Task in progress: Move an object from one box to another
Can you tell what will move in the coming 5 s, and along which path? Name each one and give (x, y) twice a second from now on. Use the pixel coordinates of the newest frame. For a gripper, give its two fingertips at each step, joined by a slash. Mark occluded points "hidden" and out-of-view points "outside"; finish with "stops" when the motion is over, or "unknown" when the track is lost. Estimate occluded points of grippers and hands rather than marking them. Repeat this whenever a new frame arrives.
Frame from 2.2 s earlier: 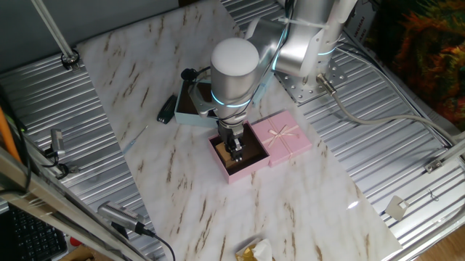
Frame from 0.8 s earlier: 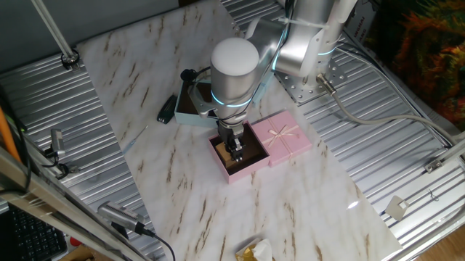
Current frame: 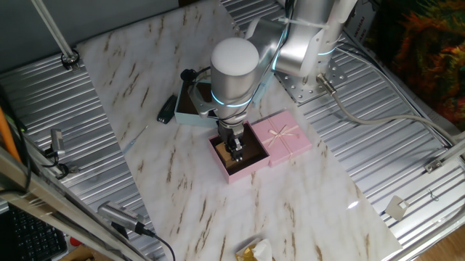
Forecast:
gripper: (234, 158)/(226, 143) (234, 158)/(225, 144) (234, 158)/(226, 144) (234, 158)/(226, 143) (234, 158)/(226, 143) (234, 158)/(226, 143) (234, 159)/(225, 144) (236, 161)/(223, 138) (237, 162)/(223, 137) (238, 160)/(223, 136) (238, 157)/(223, 133)

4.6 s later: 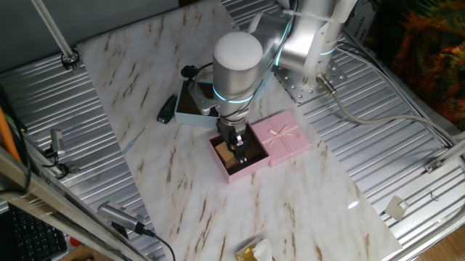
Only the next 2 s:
gripper: (238, 160)/(223, 135) (237, 154)/(221, 129) (233, 148)/(219, 125) (230, 143)/(217, 123) (230, 143)/(218, 123)

